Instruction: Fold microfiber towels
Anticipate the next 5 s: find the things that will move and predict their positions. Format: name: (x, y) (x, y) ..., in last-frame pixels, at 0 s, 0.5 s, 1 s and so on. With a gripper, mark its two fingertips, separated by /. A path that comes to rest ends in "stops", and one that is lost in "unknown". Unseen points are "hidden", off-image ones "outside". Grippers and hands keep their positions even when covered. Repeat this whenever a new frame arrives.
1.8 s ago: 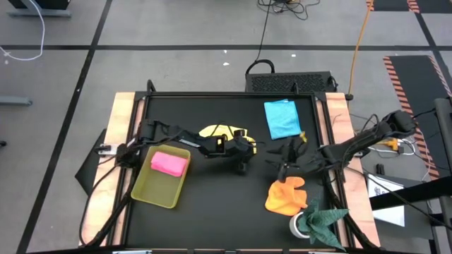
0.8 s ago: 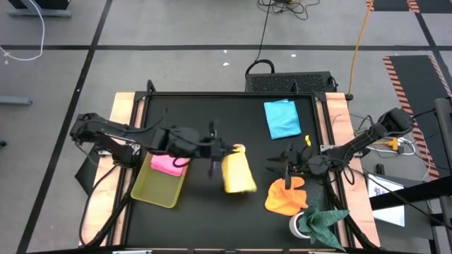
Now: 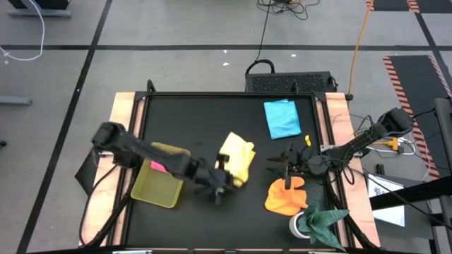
yellow microfiber towel: (235, 159) (236, 164) (234, 166) (234, 167) (233, 167) (232, 168) (229, 173) (226, 179) (224, 183) (224, 183) (228, 174)
left gripper: (236, 186)/(237, 183) (226, 197)/(227, 194) (216, 205)/(223, 197) (217, 209)/(220, 196) (222, 206)/(216, 191) (214, 190)/(209, 183) (214, 185)/(211, 181) (214, 181)/(213, 179) (211, 186)/(210, 183) (211, 186)/(210, 183) (207, 168)/(206, 165)
right gripper: (266, 168)/(267, 159) (266, 168)/(267, 159) (266, 168)/(267, 159) (266, 168)/(267, 159) (266, 168)/(267, 159) (265, 168)/(266, 159) (262, 166)/(263, 160) (260, 164)/(261, 162) (245, 171)/(247, 162) (243, 168)/(242, 163) (252, 155)/(252, 150)

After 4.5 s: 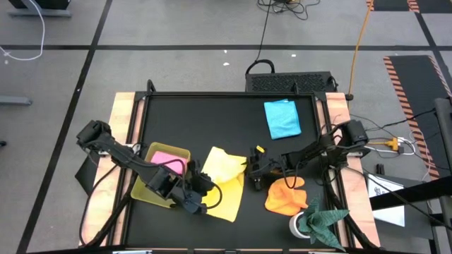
yellow microfiber towel: (224, 183) (228, 174) (231, 164) (235, 156) (235, 154) (235, 152) (234, 161) (232, 169) stops
left gripper: (211, 186)/(210, 183) (207, 168)/(206, 165) (203, 150)/(202, 147) (200, 141)/(200, 138) (202, 162)/(201, 160) (204, 184)/(203, 181) (204, 195)/(203, 192) (204, 206)/(203, 203) (205, 200)/(204, 197) (206, 194)/(204, 191) (205, 192)/(204, 189)
right gripper: (243, 168)/(242, 163) (252, 155)/(252, 150) (262, 141)/(262, 138) (268, 135)/(269, 132) (264, 157)/(265, 155) (261, 180)/(261, 177) (260, 188)/(261, 185) (259, 195)/(261, 193) (260, 194)/(262, 192) stops

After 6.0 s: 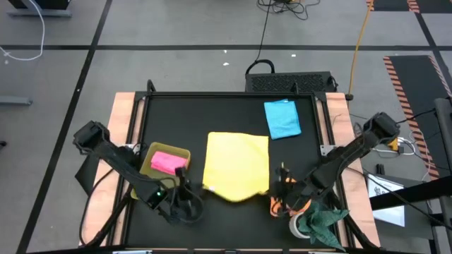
yellow microfiber towel: (237, 166) (237, 159) (237, 152) (237, 151) (238, 149) (238, 151) (238, 154) (238, 156) (235, 157) (232, 159) (231, 159)
left gripper: (204, 188)/(203, 186) (208, 163)/(207, 160) (211, 137)/(211, 134) (212, 133)/(212, 131) (214, 132)/(214, 128) (213, 146)/(213, 142) (212, 160)/(212, 156) (212, 169)/(212, 164) (212, 157)/(212, 150) (212, 145)/(211, 137) (212, 138)/(211, 131)
right gripper: (266, 193)/(267, 190) (266, 167)/(267, 164) (267, 140)/(268, 138) (266, 136)/(267, 133) (265, 134)/(266, 131) (263, 147)/(264, 143) (261, 160)/(262, 156) (260, 170)/(260, 165) (262, 165)/(263, 160) (264, 161)/(265, 154) (264, 157)/(266, 151)

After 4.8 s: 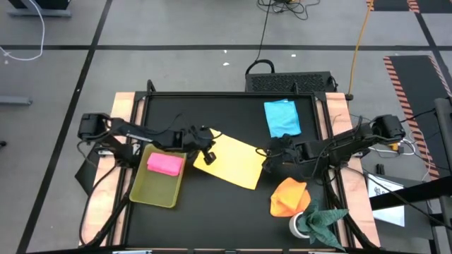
left gripper: (213, 138)/(211, 129) (212, 138)/(211, 133) (213, 142)/(213, 139) (211, 148)/(211, 144) (207, 152)/(208, 148) (205, 154)/(205, 150) (197, 164)/(198, 160) (203, 143)/(203, 140) (208, 139)/(208, 135) (209, 139)/(209, 133) (210, 139)/(210, 130)
right gripper: (265, 158)/(267, 151) (263, 157)/(265, 152) (255, 167)/(257, 164) (252, 169)/(254, 167) (252, 166)/(254, 163) (252, 168)/(253, 165) (250, 183)/(251, 180) (256, 162)/(258, 159) (263, 156)/(264, 153) stops

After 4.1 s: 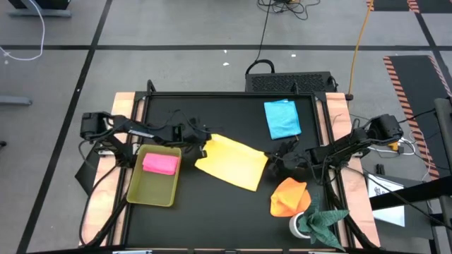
left gripper: (209, 138)/(209, 135) (209, 139)/(209, 132) (211, 139)/(211, 130) (218, 138)/(216, 130) (219, 138)/(216, 134) (218, 145)/(216, 141) (216, 153)/(217, 149) (212, 149)/(213, 145) (219, 166)/(220, 161) (227, 185)/(227, 178) (225, 190)/(225, 185)
right gripper: (264, 155)/(265, 152) (264, 155)/(265, 152) (264, 155)/(265, 151) (265, 154)/(267, 151) (262, 156)/(264, 153) (263, 159)/(264, 156) (263, 162)/(265, 159) (263, 177)/(266, 174) (258, 175)/(261, 172) (253, 172)/(255, 168) (252, 179)/(254, 176)

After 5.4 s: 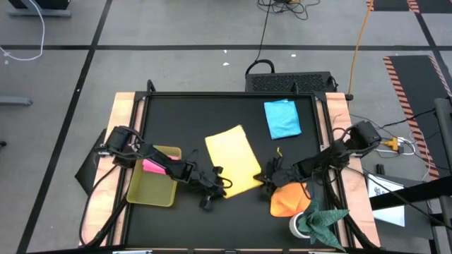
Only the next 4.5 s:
yellow microfiber towel: (233, 161) (234, 165) (234, 165) (234, 165) (233, 164) (233, 164) (233, 163) (232, 163) (232, 162) (232, 175)
left gripper: (223, 194)/(223, 189) (220, 201)/(216, 190) (221, 197)/(215, 190) (222, 196)/(216, 191) (222, 195)/(217, 191) (222, 193)/(218, 190) (222, 192)/(218, 189) (222, 191)/(218, 188) (221, 189)/(217, 187) (219, 206)/(216, 204)
right gripper: (253, 179)/(255, 176) (251, 188)/(253, 186) (251, 188)/(253, 186) (251, 192)/(254, 189) (252, 192)/(255, 189) (252, 191)/(255, 188) (253, 189)/(255, 186) (252, 187)/(254, 184) (252, 186)/(254, 183) (254, 201)/(256, 198)

